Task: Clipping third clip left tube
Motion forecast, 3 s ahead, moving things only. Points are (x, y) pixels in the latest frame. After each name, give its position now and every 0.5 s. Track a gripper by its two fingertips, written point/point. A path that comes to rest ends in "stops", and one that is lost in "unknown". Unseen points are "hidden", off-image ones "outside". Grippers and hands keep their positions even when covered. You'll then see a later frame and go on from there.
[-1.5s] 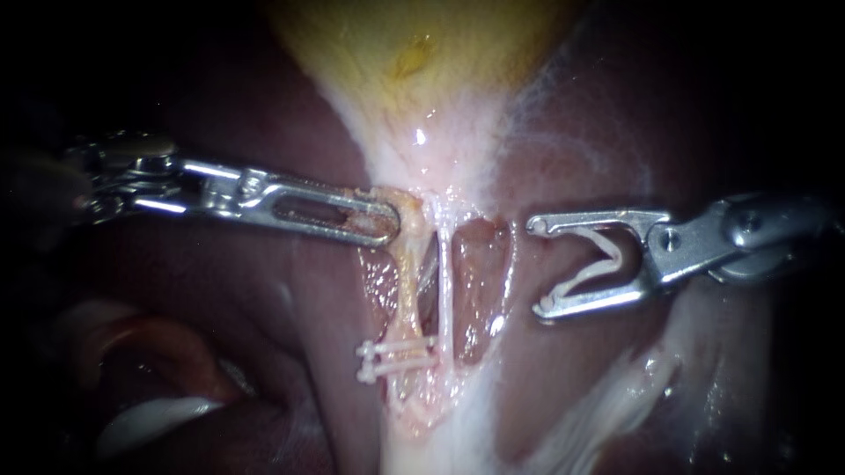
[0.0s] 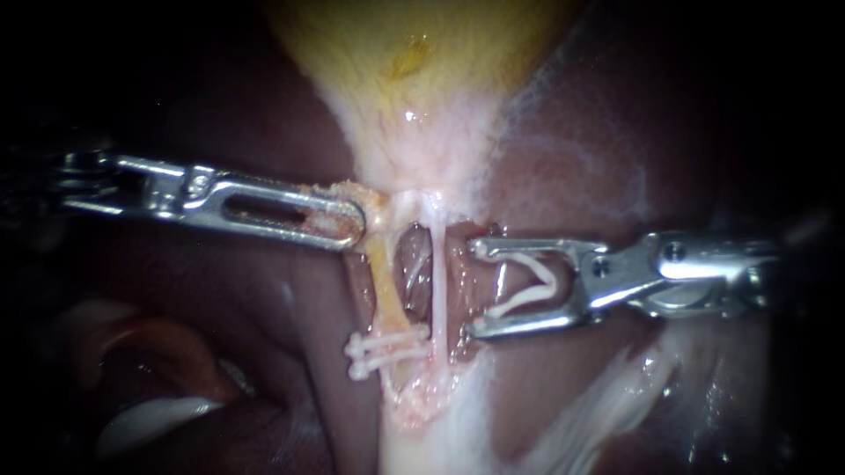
white surgical clip: (516, 285) (459, 297) (418, 308) (391, 314) (387, 285) (386, 278) (385, 272)
right gripper: (471, 247)/(469, 330) (420, 263)/(410, 339) (384, 275)/(373, 346) (347, 287)/(353, 352) (342, 262)/(343, 317) (341, 265)/(343, 300) (339, 268)/(342, 284)

